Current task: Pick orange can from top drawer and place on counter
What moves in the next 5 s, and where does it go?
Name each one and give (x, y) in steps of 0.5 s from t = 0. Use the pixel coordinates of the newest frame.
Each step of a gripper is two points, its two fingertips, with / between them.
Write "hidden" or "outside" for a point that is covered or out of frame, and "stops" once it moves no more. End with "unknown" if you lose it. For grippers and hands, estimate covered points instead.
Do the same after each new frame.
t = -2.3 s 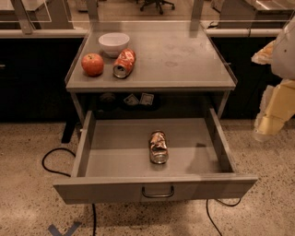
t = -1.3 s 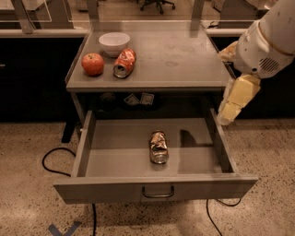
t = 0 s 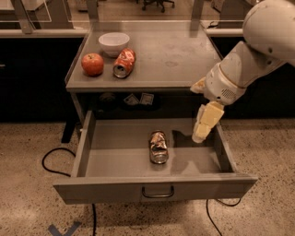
dented orange can: (158, 147) (158, 147) (158, 147) (158, 147) (158, 147) (158, 147) (158, 147) (158, 147) (158, 148) (156, 151) (157, 156)
robot gripper: (197, 140)/(192, 89) (192, 147)/(188, 96) (187, 153)/(185, 104) (182, 158)/(181, 110) (176, 158)/(176, 112) (171, 157)/(172, 115) (165, 163)/(167, 124) (164, 164)/(166, 126) (161, 169)/(163, 131) (159, 171)/(161, 137) (158, 169)/(159, 150)

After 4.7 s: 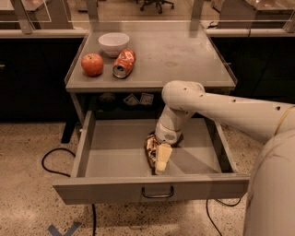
dented orange can: (155, 152) (157, 156) (157, 156) (162, 149) (167, 136) (170, 121) (171, 105) (166, 72) (165, 62) (174, 57) (182, 59)
robot gripper: (159, 172)/(160, 139) (158, 169)/(159, 150) (158, 168)/(159, 151) (161, 164)/(163, 144) (166, 154)/(168, 131) (170, 140)/(172, 117) (171, 124)/(172, 100) (165, 91)/(167, 69) (164, 80)/(165, 59) (173, 74)/(174, 55) (181, 73)/(182, 55)

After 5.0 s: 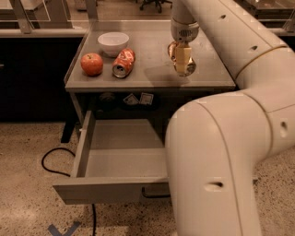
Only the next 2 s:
dented orange can: (182, 59) (183, 56) (185, 53) (184, 56) (182, 60)
robot gripper: (181, 73)/(182, 55) (183, 69)/(184, 52) (185, 66)/(186, 49) (185, 68)/(186, 44) (186, 71)/(186, 40)

